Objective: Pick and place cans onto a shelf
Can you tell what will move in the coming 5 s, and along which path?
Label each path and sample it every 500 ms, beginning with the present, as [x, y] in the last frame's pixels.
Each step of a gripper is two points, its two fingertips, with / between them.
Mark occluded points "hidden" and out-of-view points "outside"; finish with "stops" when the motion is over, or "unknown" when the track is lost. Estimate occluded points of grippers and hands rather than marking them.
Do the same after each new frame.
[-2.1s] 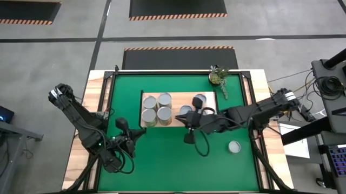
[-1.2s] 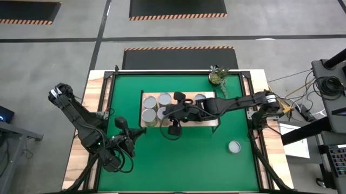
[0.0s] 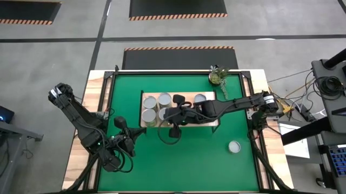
robot's right gripper: [165, 116]/[165, 116] [164, 116]/[164, 116] [162, 114]/[162, 114] [162, 98]/[162, 98] [164, 96]/[164, 96] [163, 99]/[163, 99] [163, 101]/[163, 101] [163, 102]/[163, 102] [163, 102]/[163, 102] [162, 102]/[162, 102] [171, 115]/[171, 115]

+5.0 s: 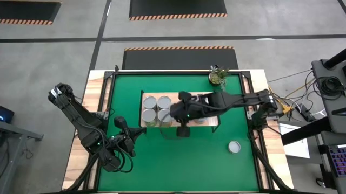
robot's right gripper: [171, 115]/[171, 115] [187, 134]/[187, 134] [196, 127]/[196, 127] [198, 109]/[198, 109] [192, 107]/[192, 107] [191, 109]/[191, 109] [206, 108]/[206, 108] [209, 113]/[209, 113] [205, 113]/[205, 113] [207, 105]/[207, 105] [208, 95]/[208, 95]

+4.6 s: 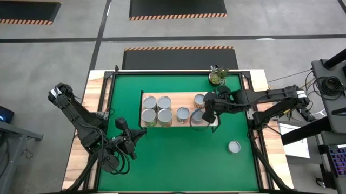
robot's right gripper: [207, 102]/[207, 102] [208, 95]/[208, 95] [207, 95]/[207, 95] [204, 98]/[204, 98] [202, 98]/[202, 98] [200, 95]/[200, 95] [193, 98]/[193, 98] [195, 101]/[195, 101] [194, 102]/[194, 102] [193, 100]/[193, 100] [206, 110]/[206, 110]

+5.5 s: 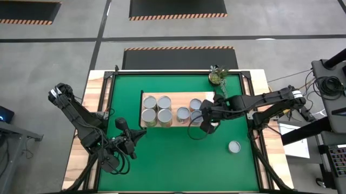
small can with green label: [234, 147] hidden hidden hidden hidden hidden hidden hidden hidden [211, 121] hidden
robot's right gripper: [204, 114]/[204, 114] [208, 116]/[208, 116] [225, 147]/[225, 147] [235, 146]/[237, 146] [229, 150]/[240, 145] [229, 150]/[240, 145] [230, 150]/[239, 146] [227, 153]/[236, 149] [214, 153]/[221, 146] [209, 130]/[215, 122] [208, 123]/[214, 114]

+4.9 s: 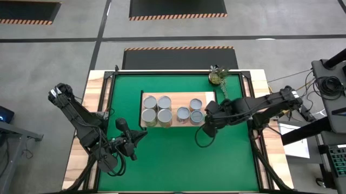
robot's left gripper: [147, 132]/[147, 132] [147, 132]/[147, 132] [147, 132]/[147, 132] [147, 132]/[147, 132] [147, 133]/[147, 133] [136, 147]/[136, 147] [137, 139]/[137, 139] [141, 136]/[141, 136] [156, 138]/[156, 138] [163, 132]/[163, 132] [166, 127]/[166, 127]
robot's right gripper: [207, 123]/[214, 114] [207, 124]/[214, 115] [207, 123]/[214, 114] [206, 123]/[214, 113] [206, 128]/[212, 116] [204, 136]/[207, 122] [205, 136]/[207, 122] [210, 127]/[212, 114] stops

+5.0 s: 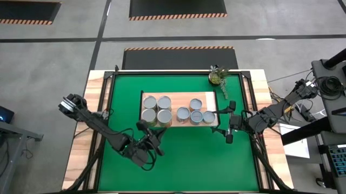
robot's left gripper: [166, 127]/[166, 127] [166, 124]/[166, 124] [166, 123]/[166, 123] [166, 137]/[166, 137] [151, 148]/[151, 148] [141, 130]/[141, 130] [135, 119]/[135, 119] [131, 116]/[131, 116] [130, 114]/[130, 114] [133, 115]/[133, 115] [133, 115]/[133, 115]
robot's right gripper: [210, 127]/[212, 113] [210, 127]/[212, 113] [210, 127]/[212, 113] [210, 127]/[212, 113] [210, 127]/[212, 113] [209, 129]/[211, 114] [209, 127]/[209, 113] [214, 121]/[215, 107] [221, 117]/[222, 104] [225, 115]/[227, 102] [224, 115]/[226, 103]

